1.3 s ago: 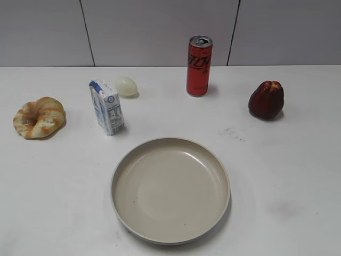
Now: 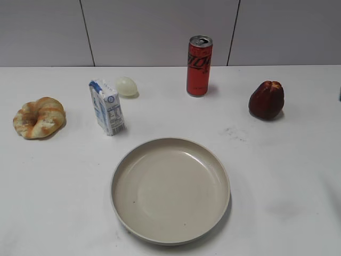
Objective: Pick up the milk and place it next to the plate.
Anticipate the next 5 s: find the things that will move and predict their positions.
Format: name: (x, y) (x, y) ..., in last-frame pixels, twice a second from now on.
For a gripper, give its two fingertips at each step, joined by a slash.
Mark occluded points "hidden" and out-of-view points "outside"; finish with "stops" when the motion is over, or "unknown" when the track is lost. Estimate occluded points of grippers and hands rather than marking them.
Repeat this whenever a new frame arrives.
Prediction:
blue and white milk carton: (107, 107) (107, 107) (107, 107) (107, 107) (108, 106) (107, 93) (159, 54) (246, 63) (261, 111) (243, 149) (244, 152)
robot's right gripper: outside (177, 94)/(203, 86) (100, 81)/(126, 70) (95, 101)/(118, 90) (99, 106)/(112, 100) (93, 92)/(105, 87) (132, 41)/(145, 36) (250, 44)/(265, 39) (250, 127)/(265, 124) (233, 140)/(248, 139) (229, 141)/(250, 140)

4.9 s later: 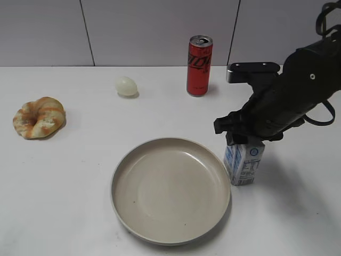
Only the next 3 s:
robot's right gripper: (231, 139)/(249, 138) (228, 130)/(262, 126) (304, 103)/outside outside outside outside outside

